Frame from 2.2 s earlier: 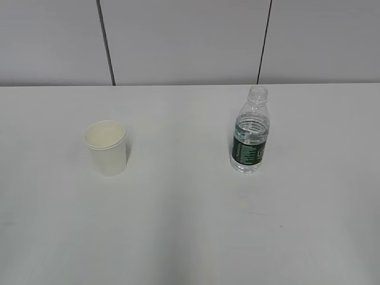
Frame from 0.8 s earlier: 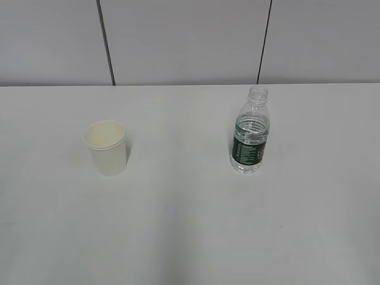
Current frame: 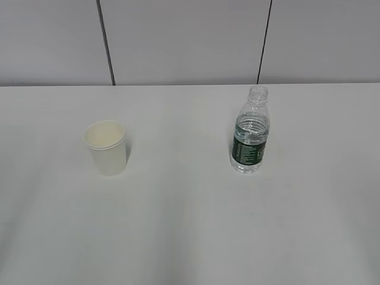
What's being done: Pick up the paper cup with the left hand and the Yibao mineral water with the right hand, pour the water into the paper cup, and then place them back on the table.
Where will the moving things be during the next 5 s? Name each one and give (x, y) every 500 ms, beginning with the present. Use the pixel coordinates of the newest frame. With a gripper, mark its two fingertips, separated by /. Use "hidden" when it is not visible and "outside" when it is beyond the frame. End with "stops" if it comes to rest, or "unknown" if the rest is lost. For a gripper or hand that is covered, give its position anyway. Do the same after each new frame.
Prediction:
robot's left gripper: outside outside outside outside outside outside/(1, 110) (4, 129)/(34, 135) (43, 182)/(68, 190) (53, 182)/(76, 192) (63, 165)/(90, 176) (78, 155)/(103, 166)
robot's right gripper: (231, 9)/outside outside outside outside (335, 106)/(373, 98) (308, 132)/(341, 124) (303, 139)/(335, 131) (296, 158)/(327, 150) (290, 161)/(320, 152) stops

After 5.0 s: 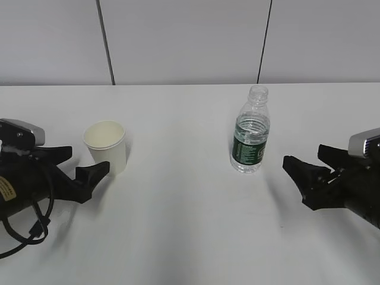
white paper cup: (106, 148) (106, 148) (107, 147) (112, 148) (112, 148) (112, 147) (113, 148) stops
robot's left gripper: (77, 156)/(102, 167) (90, 150)/(113, 161) (102, 149)/(124, 160) (109, 147)/(131, 157) (111, 149)/(128, 156) (112, 149)/(128, 156) (113, 149)/(129, 157) stops
robot's right gripper: (289, 162)/(318, 152) (289, 162)/(318, 152) (289, 162)/(318, 152) (289, 162)/(318, 152) (289, 162)/(319, 152) (289, 157)/(320, 147) (272, 149)/(301, 139) (251, 152)/(276, 143) (242, 142)/(266, 132) (235, 138)/(257, 128) (234, 138)/(254, 129)

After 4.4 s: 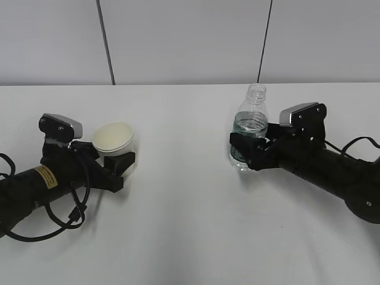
white paper cup: (115, 149) (115, 149) (117, 150) (125, 155) (149, 161) (169, 161) (171, 150) (175, 148) (178, 146) (188, 145) (191, 145)
clear water bottle with green label: (249, 129) (250, 128) (251, 128) (250, 128) (248, 128) (245, 115) (238, 102) (232, 91) (229, 88) stops
robot's left gripper: (114, 150)/(130, 158) (115, 150)/(131, 158) (117, 151)/(132, 159) (124, 156)/(139, 165) (151, 161)/(164, 172) (169, 159)/(182, 170) (171, 151)/(184, 161) (175, 150)/(188, 161) (179, 146)/(192, 157) (189, 145)/(202, 157) (190, 145)/(203, 157)
robot's right gripper: (236, 138)/(258, 128) (234, 138)/(254, 129) (236, 136)/(254, 129) (236, 137)/(254, 129) (234, 139)/(252, 128) (232, 126)/(249, 113) (225, 114)/(240, 97) (221, 104)/(234, 84) (221, 104)/(231, 81) (222, 102)/(230, 78) (223, 104)/(229, 78)

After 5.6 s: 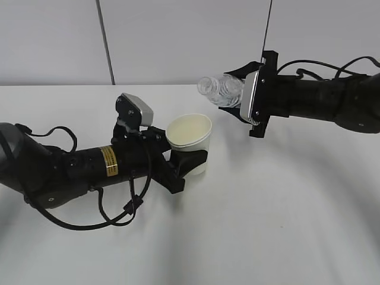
white paper cup: (190, 144) (191, 142) (191, 142) (194, 144) (197, 146) stops
robot's left gripper: (190, 144)/(202, 156) (190, 142)/(203, 154) (190, 142)/(203, 154) (195, 144)/(207, 157) stops
robot's right gripper: (224, 103)/(228, 77) (225, 96)/(229, 69) (227, 97)/(228, 69) (227, 96)/(228, 69) (229, 96)/(228, 70) (230, 96)/(228, 70) (230, 96)/(228, 70) stops

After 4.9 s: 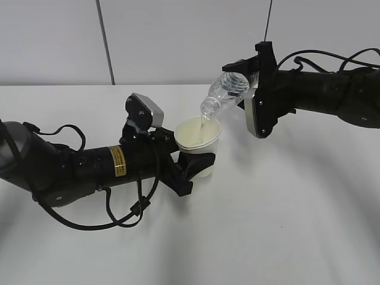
white paper cup: (198, 146) (198, 146) (198, 147) (198, 147) (198, 147) (197, 145) (195, 142) (191, 138) (185, 135) (172, 130) (144, 120)
clear water bottle with green label: (230, 90) (231, 89) (231, 89) (231, 89) (231, 88) (231, 85) (230, 81) (231, 79) (232, 80) (235, 81) (236, 79)
robot's left gripper: (197, 145)/(210, 158) (197, 145)/(210, 158) (197, 145)/(210, 158) (197, 146)/(210, 159) (197, 146)/(210, 159) (197, 146)/(210, 159) (194, 142)/(207, 153) (191, 138)/(204, 148) (188, 138)/(202, 147) (173, 132)/(187, 140) (140, 120)/(154, 126)
robot's right gripper: (232, 94)/(228, 69) (232, 93)/(228, 69) (232, 93)/(228, 68) (232, 93)/(228, 68) (233, 92)/(228, 68) (230, 92)/(227, 66) (227, 93)/(230, 66) (224, 92)/(233, 66) (228, 96)/(240, 75) (228, 95)/(242, 77) (227, 94)/(243, 78)

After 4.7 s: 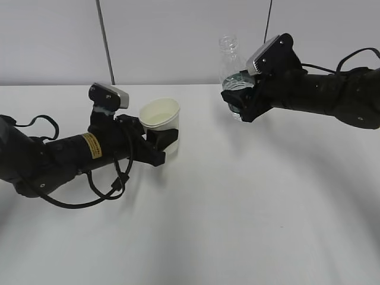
white paper cup: (161, 126) (132, 116) (128, 117) (120, 114) (110, 109) (107, 108) (108, 116) (109, 121) stops
clear water bottle with green label: (235, 80) (237, 79) (240, 82) (241, 87) (240, 94) (240, 96) (240, 96) (240, 96) (240, 97) (239, 96) (237, 103)
robot's left gripper: (160, 126)/(173, 134) (132, 117)/(146, 124) (128, 120)/(142, 128) (119, 115)/(133, 122) (110, 111)/(126, 116) (107, 111)/(123, 115) (108, 120)/(123, 123) (108, 124)/(124, 127) stops
robot's right gripper: (227, 94)/(242, 78) (227, 92)/(243, 78) (230, 89)/(247, 77) (230, 94)/(248, 86) (228, 102)/(245, 95) (227, 102)/(245, 97) (228, 101)/(245, 96) (227, 104)/(245, 98) (227, 104)/(245, 98) (227, 103)/(244, 98) (225, 110)/(242, 104)

